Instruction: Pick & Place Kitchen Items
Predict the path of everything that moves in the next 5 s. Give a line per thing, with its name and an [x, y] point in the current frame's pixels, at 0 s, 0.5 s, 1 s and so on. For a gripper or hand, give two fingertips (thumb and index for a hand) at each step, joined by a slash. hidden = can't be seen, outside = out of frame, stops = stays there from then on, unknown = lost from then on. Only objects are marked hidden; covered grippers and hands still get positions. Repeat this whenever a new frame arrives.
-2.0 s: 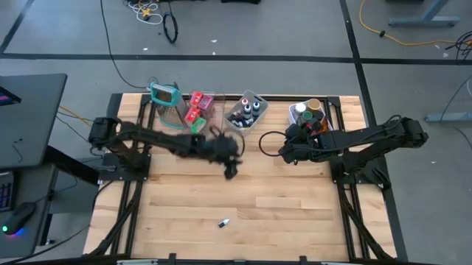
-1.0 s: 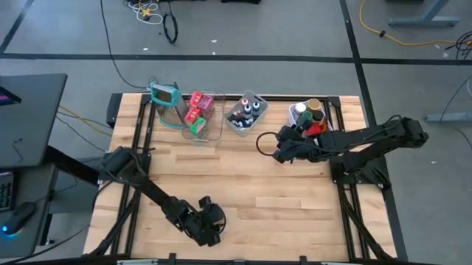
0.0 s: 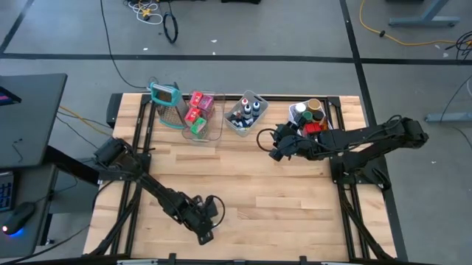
small dark bottle with white cap: hidden [215, 233] [216, 230] [229, 189] [237, 165] hidden hidden [240, 122] stops
robot's left gripper: [210, 221]/[212, 228] [213, 226]/[213, 235] [217, 222]/[216, 229] [226, 201]/[227, 206] [247, 146]/[249, 150] [246, 111]/[249, 114] [240, 112]/[244, 117] [227, 105]/[230, 112] [187, 122]/[189, 129] [178, 130]/[180, 136] [181, 136]/[182, 143]
robot's right gripper: [271, 132]/[276, 125] [270, 135]/[275, 127] [268, 136]/[273, 129] [268, 139]/[273, 131] [284, 143]/[290, 136] [283, 142]/[289, 136] [282, 142]/[288, 136] [272, 144]/[277, 136] [264, 174]/[262, 164] [284, 161]/[283, 151] [297, 157]/[297, 147]

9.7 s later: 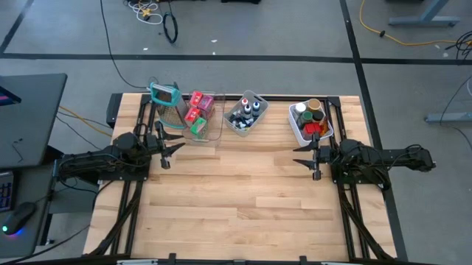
human hand: outside outside outside outside outside outside outside outside outside [14, 263]/[10, 249] [21, 245]/[16, 229]

